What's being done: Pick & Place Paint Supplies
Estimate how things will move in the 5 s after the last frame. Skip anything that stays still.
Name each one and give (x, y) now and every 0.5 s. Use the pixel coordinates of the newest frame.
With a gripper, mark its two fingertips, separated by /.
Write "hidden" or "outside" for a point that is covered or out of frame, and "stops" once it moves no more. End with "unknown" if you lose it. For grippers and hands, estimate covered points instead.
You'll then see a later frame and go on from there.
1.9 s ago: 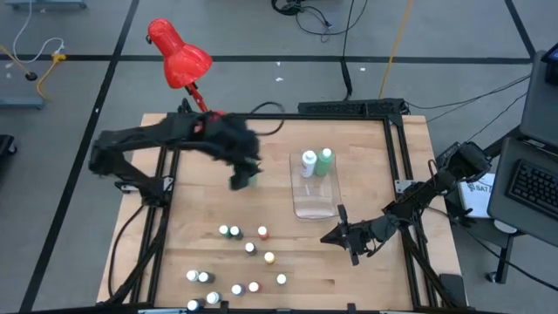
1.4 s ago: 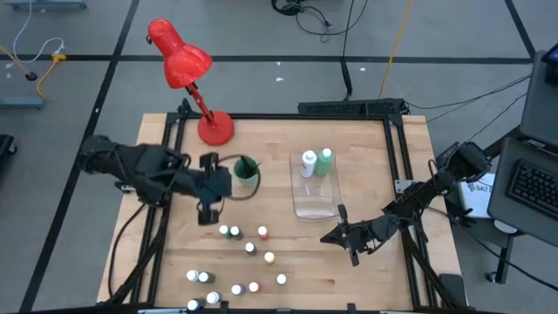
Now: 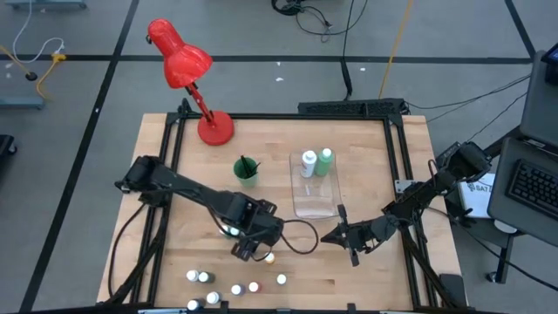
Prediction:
robot's left gripper: (267, 227)/(258, 243) (269, 221)/(260, 238) (267, 219)/(259, 235) (267, 222)/(259, 238) (264, 229)/(261, 234) (271, 216)/(269, 222) (296, 168)/(297, 174) (297, 166)/(298, 171) (298, 170)/(299, 175) (296, 172)/(297, 177) (297, 167)/(299, 181)

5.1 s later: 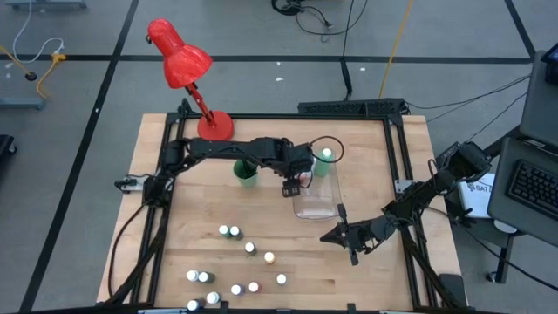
small dark green paint bottle: (226, 232) (226, 232) (226, 232) hidden hidden hidden hidden hidden hidden (255, 208) hidden
robot's left gripper: (294, 166)/(296, 181) (255, 175)/(255, 191) (224, 205)/(221, 221) (221, 223)/(216, 239) (228, 219)/(223, 235) (227, 225)/(221, 241) (227, 223)/(221, 238) (226, 226)/(223, 235) (223, 225)/(221, 230) (249, 199)/(248, 206) (297, 180)/(296, 186)

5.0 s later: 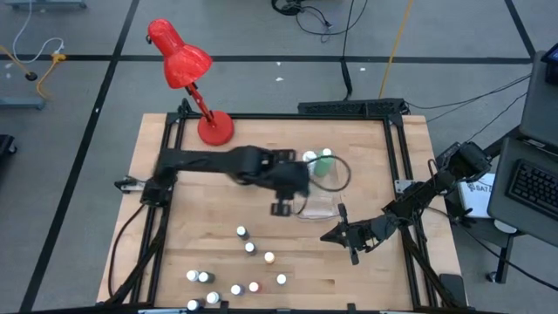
robot's left gripper: (297, 180)/(296, 186) (308, 170)/(307, 175) (309, 170)/(309, 175) (308, 165)/(309, 175) (293, 170)/(291, 181) (234, 186)/(232, 199) (235, 208)/(231, 219) (245, 220)/(238, 239) (248, 223)/(239, 242) (248, 225)/(240, 240) (244, 228)/(240, 234)

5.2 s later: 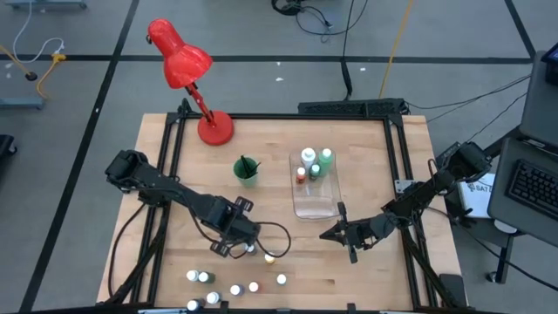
small black paint bottle: hidden hidden (299, 194) (320, 182) (327, 176) hidden (328, 173) stops
robot's left gripper: (238, 225)/(235, 230) (254, 209)/(251, 214) (298, 180)/(297, 186) (321, 175)/(320, 180) (323, 168)/(323, 173) (324, 164)/(324, 172) (317, 156)/(316, 172) (251, 169)/(250, 177) (235, 176)/(235, 177) (233, 185)/(233, 185) (233, 188)/(233, 189)
robot's right gripper: (319, 237)/(319, 237) (319, 237)/(319, 237) (319, 237)/(319, 237) (323, 247)/(323, 246) (327, 254)/(327, 254) (327, 254)/(327, 254) (327, 254)/(327, 253) (327, 253)/(327, 253) (325, 250)/(325, 249) (321, 242)/(321, 242) (315, 229)/(315, 229)

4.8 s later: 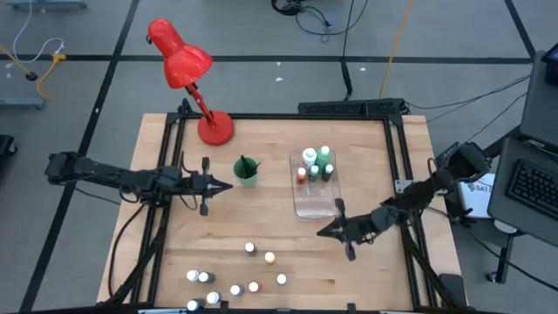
robot's right gripper: (317, 234)/(317, 234) (314, 228)/(314, 227) (286, 219)/(287, 212) (269, 258)/(265, 243) (266, 255)/(264, 241) (278, 276)/(273, 261) (280, 283)/(276, 269) (281, 284)/(277, 270) (278, 281)/(274, 267) (280, 289)/(275, 275) (282, 284)/(277, 270)

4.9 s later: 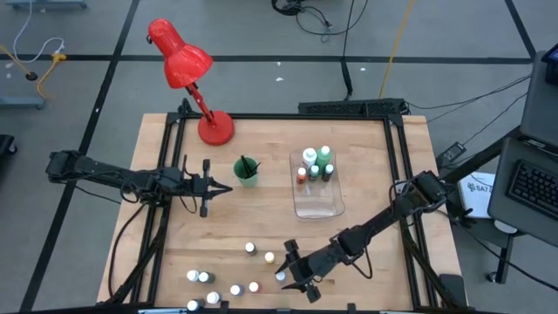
small light blue paint bottle: (281, 277) (286, 283) (288, 287) (290, 290) (290, 290) (292, 278) (295, 245) (299, 212) (301, 189) stops
robot's right gripper: (283, 288)/(277, 275) (287, 293)/(281, 280) (291, 300)/(284, 287) (293, 303)/(285, 290) (291, 296)/(284, 283) (290, 293)/(286, 285) (294, 278)/(291, 270) (304, 193)/(306, 186) (298, 188)/(300, 183) (296, 186)/(298, 180) (293, 188)/(296, 178)

